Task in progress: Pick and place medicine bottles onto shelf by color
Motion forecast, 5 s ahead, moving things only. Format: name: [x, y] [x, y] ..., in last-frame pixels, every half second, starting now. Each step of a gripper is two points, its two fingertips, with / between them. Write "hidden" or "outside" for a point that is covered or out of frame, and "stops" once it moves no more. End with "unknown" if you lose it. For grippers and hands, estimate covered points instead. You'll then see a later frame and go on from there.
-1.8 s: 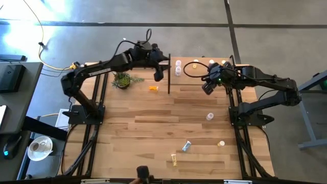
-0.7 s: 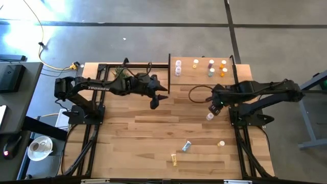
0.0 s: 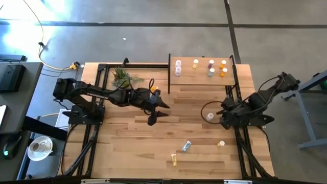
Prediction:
yellow medicine bottle: [221, 144] [221, 144] hidden hidden hidden hidden hidden [194, 131] [196, 111] [198, 87] [199, 73]
robot's left gripper: [170, 109]/[169, 115] [169, 117]/[168, 124] [169, 118]/[167, 125] [169, 118]/[167, 125] [169, 118]/[167, 125] [169, 118]/[167, 125] [169, 113]/[168, 119] [168, 99]/[168, 106] [165, 91]/[166, 97] [163, 86]/[164, 93] [161, 82]/[162, 88]
robot's right gripper: [221, 118]/[224, 115] [222, 131]/[224, 127] [220, 139]/[224, 134] [220, 144]/[224, 139] [220, 145]/[224, 140] [221, 145]/[224, 141] [215, 145]/[218, 143] [200, 135]/[202, 132] [193, 112]/[195, 109] [198, 86]/[200, 83] [203, 68]/[205, 66]

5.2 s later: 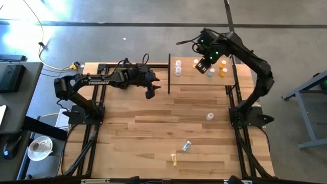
robot's left gripper: [160, 81]/[161, 87] [158, 78]/[159, 84] [157, 77]/[159, 83] [157, 77]/[159, 83] [158, 77]/[159, 83] [158, 77]/[159, 83] [158, 77]/[159, 83] [157, 77]/[159, 83] [156, 80]/[157, 85] [153, 85]/[154, 91] [151, 85]/[152, 91]
robot's right gripper: [203, 66]/[205, 64] [199, 69]/[201, 67] [198, 70]/[200, 68] [196, 72]/[197, 69] [196, 72]/[198, 70] [196, 73]/[198, 69] [195, 72]/[198, 68] [194, 67]/[196, 63] [193, 68]/[195, 64] [200, 82]/[202, 77] [198, 94]/[199, 90]

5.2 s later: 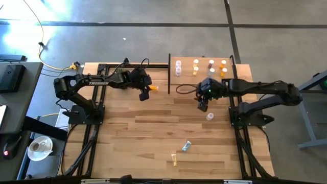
orange medicine bottle: [153, 88] [153, 88] [153, 88] [153, 89] [154, 89] [154, 92] [160, 99] [175, 101] [183, 94] [185, 88] [184, 88]
robot's left gripper: [151, 83]/[152, 89] [152, 82]/[152, 88] [152, 85]/[152, 91] [152, 87]/[153, 92] [152, 88]/[153, 92] [152, 90]/[152, 91] [157, 100]/[157, 102] [176, 102]/[176, 104] [185, 95]/[184, 98] [185, 87]/[185, 90] [185, 87]/[185, 90]
robot's right gripper: [195, 99]/[196, 94] [190, 102]/[192, 98] [190, 102]/[192, 98] [190, 102]/[192, 98] [190, 102]/[191, 98] [190, 102]/[191, 98] [188, 103]/[190, 99] [187, 102]/[189, 98] [187, 94]/[188, 89] [187, 84]/[190, 78] [183, 87]/[186, 81]

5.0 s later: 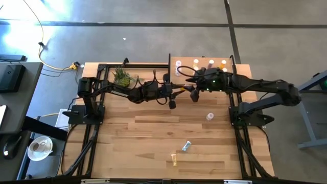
orange medicine bottle: [184, 88] [184, 88] [184, 87] [185, 87] [191, 84] [206, 77] [219, 76] hidden hidden hidden hidden
robot's left gripper: [185, 87]/[185, 90] [185, 87]/[185, 90] [184, 87]/[185, 90] [184, 87]/[185, 90] [183, 84]/[185, 91] [180, 81]/[182, 87] [176, 77]/[178, 84] [173, 80]/[175, 86] stops
robot's right gripper: [183, 87]/[186, 81] [184, 88]/[186, 83] [184, 87]/[186, 84] [184, 87]/[186, 84] [188, 84]/[190, 81] [205, 77]/[207, 74] [219, 75]/[222, 73] [226, 78]/[230, 77] [224, 80]/[228, 79] stops

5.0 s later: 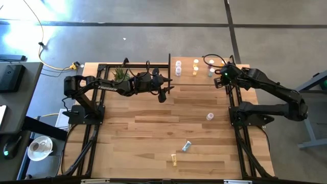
robot's left gripper: [173, 80]/[174, 86] [173, 80]/[174, 86] [172, 81]/[174, 87] [172, 82]/[174, 88] [172, 90]/[173, 96] [169, 96]/[170, 103] [167, 103]/[167, 109] [165, 112]/[166, 119] [165, 115]/[165, 122] stops
robot's right gripper: [223, 78]/[227, 77] [224, 77]/[228, 76] [223, 75]/[228, 73] [220, 78]/[224, 76] [214, 87]/[217, 84] [211, 98]/[215, 94] [210, 108]/[213, 105] [211, 117]/[214, 114] [212, 122]/[215, 119] [214, 126]/[217, 123] [209, 128]/[212, 125]

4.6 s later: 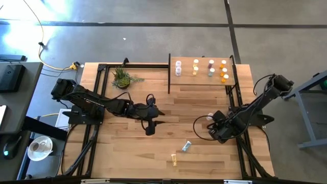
robot's right gripper: [214, 126]/[217, 123] [208, 129]/[211, 125] [212, 131]/[215, 128] [213, 129]/[217, 124] [211, 126]/[217, 122] [208, 123]/[214, 120] [206, 119]/[211, 117] stops

